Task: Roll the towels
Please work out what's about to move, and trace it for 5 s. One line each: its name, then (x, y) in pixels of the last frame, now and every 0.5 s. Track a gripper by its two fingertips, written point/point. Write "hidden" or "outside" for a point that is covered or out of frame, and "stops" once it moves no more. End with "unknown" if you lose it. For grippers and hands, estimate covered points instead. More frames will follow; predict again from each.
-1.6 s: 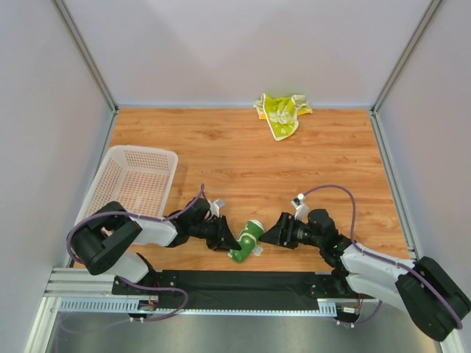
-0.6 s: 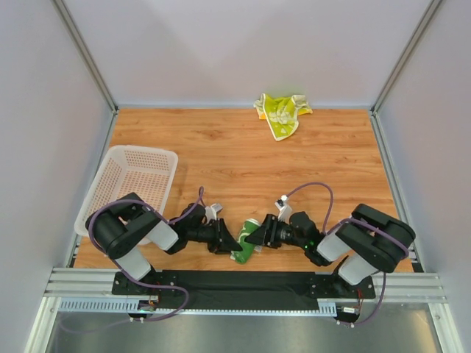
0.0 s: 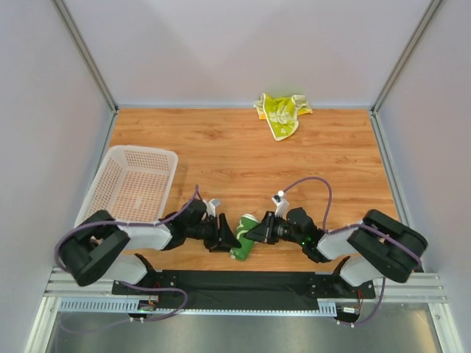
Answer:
dark green rolled towel: (245, 237) (245, 229) (245, 223) (241, 221) (227, 210) (177, 181) (146, 178) (141, 179) (143, 176) (144, 170) (145, 167)
robot's left gripper: (233, 249)/(240, 245) (230, 232)/(239, 232) (235, 230)/(241, 232) (239, 231)/(239, 231) (226, 223)/(226, 223) (178, 184)/(178, 184) (147, 185)/(147, 185) (143, 185)/(143, 185) (145, 182)/(145, 182) (149, 174)/(149, 174) (151, 172)/(151, 165)
robot's right gripper: (245, 234)/(245, 234) (245, 223)/(245, 223) (243, 222)/(243, 222) (242, 222)/(242, 222) (243, 216)/(249, 212) (251, 219)/(261, 215) (252, 222)/(263, 219) (254, 226)/(266, 223) (258, 226)/(270, 222) (262, 229)/(274, 225) (261, 229)/(274, 226)

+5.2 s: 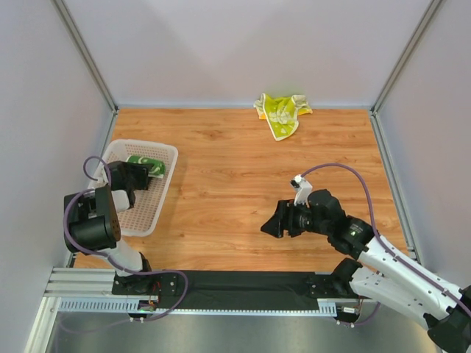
lime patterned towel: (282, 115) (282, 115) (282, 115) (282, 115) (282, 115) (282, 115) (281, 116) (281, 127) (281, 138) (281, 143) (281, 142)
robot's left gripper: (151, 175)/(152, 164) (148, 178)/(150, 162) (130, 158)/(137, 144) (166, 183)/(180, 179) (175, 202)/(195, 203) (172, 201)/(194, 203) (173, 202)/(194, 203) (172, 204)/(193, 204) (210, 201)/(230, 201) (203, 197)/(225, 198) (158, 196)/(185, 199)
robot's right gripper: (262, 229)/(274, 225) (265, 228)/(278, 225) (267, 205)/(282, 201) (281, 145)/(299, 149) (292, 126)/(306, 133) (289, 125)/(300, 132) (291, 136)/(291, 136) (246, 192)/(261, 197) (300, 172)/(320, 183) (306, 173)/(322, 182) (305, 177)/(308, 178)

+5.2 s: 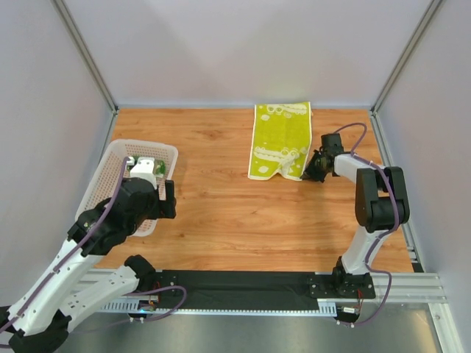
lime patterned towel: (280, 141) (262, 168) (247, 190) (247, 190) (247, 190) (248, 189) (250, 188) (260, 180) (252, 177) (235, 181) (236, 181)
robot's left gripper: (148, 199)/(176, 200) (148, 200)/(176, 203) (158, 203)/(185, 205) (185, 221)/(209, 221) (199, 229)/(217, 228) (203, 229)/(213, 228) (210, 227)/(210, 227) (225, 178)/(225, 178) (219, 146)/(219, 146) (209, 152)/(209, 152) (206, 154)/(206, 154)
robot's right gripper: (303, 178)/(303, 178) (269, 201)/(269, 201) (230, 193)/(243, 197) (289, 188)/(303, 195) (302, 195)/(316, 203) (302, 195)/(316, 203) (301, 196)/(315, 204) (304, 203)/(315, 212) (297, 204)/(307, 213) (280, 207)/(290, 214) (266, 208)/(274, 211)

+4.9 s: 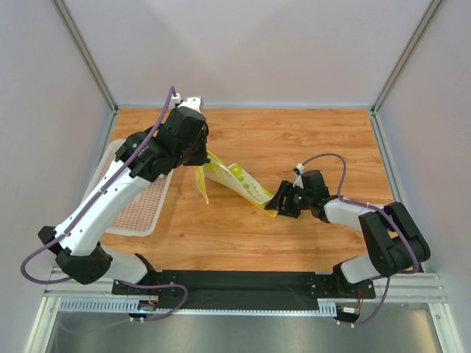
lime patterned towel: (235, 182) (237, 179) (255, 169) (256, 180) (251, 194) (255, 195) (257, 196) (257, 196) (257, 196) (256, 197) (253, 198)
robot's left gripper: (206, 153)/(206, 153) (201, 155)/(201, 155) (219, 146)/(219, 146) (189, 223)/(206, 223) (190, 217)/(208, 216) (201, 214)/(217, 213) (202, 212)/(216, 212) (185, 219)/(200, 217) (182, 233)/(196, 229) (193, 227)/(198, 225) (192, 227)/(192, 227)
robot's right gripper: (266, 207)/(275, 211) (281, 205)/(281, 205) (326, 156)/(326, 156) (313, 191)/(328, 199) (292, 193)/(299, 197) (295, 199)/(298, 202) (306, 206)/(310, 209) (312, 201)/(318, 206) (311, 202)/(318, 206) stops

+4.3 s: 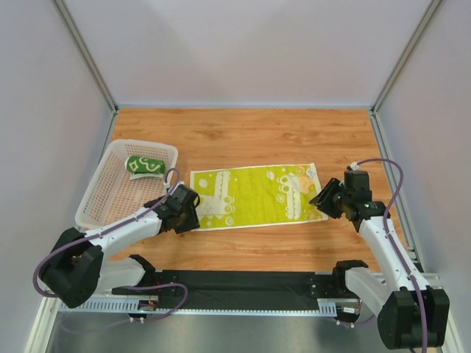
lime patterned towel: (257, 196) (254, 198) (251, 199) (249, 200) (250, 202) (257, 208) (258, 204) (259, 198) (259, 196) stops
robot's left gripper: (189, 228)/(198, 225) (196, 225)/(196, 225) (187, 230)/(187, 230) (186, 230)/(186, 230) (189, 224)/(189, 224) (192, 229)/(192, 229) (194, 208)/(194, 208) (192, 190)/(192, 190) (197, 183)/(197, 183) stops
robot's right gripper: (311, 202)/(317, 207) (311, 204)/(317, 208) (319, 215)/(325, 220) (314, 218)/(315, 218) (318, 213)/(318, 213) (326, 222)/(326, 222) (326, 214)/(326, 214) (325, 202)/(325, 202) (326, 193)/(326, 193) (326, 189)/(326, 189) (326, 184)/(326, 184)

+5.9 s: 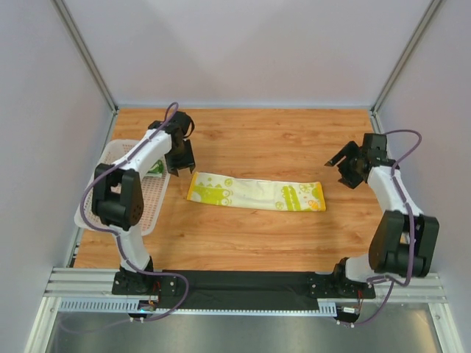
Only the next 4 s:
lime patterned towel: (255, 193) (255, 193) (255, 194) (255, 194) (255, 194) (253, 194) (250, 195) (249, 196) (247, 198)
robot's left gripper: (179, 175)/(191, 172) (203, 186)/(212, 185) (196, 201)/(205, 199) (197, 201)/(205, 199) (198, 202)/(204, 200) (195, 202)/(201, 200) (191, 202)/(197, 201) (188, 201)/(194, 200) (185, 202)/(191, 200)
robot's right gripper: (327, 165)/(339, 179) (278, 191)/(278, 191) (288, 204)/(288, 204) (269, 195)/(269, 196) (224, 202)/(224, 202) (239, 210)/(239, 210) (266, 208)/(266, 208) (287, 202)/(287, 202) (297, 191)/(299, 194)

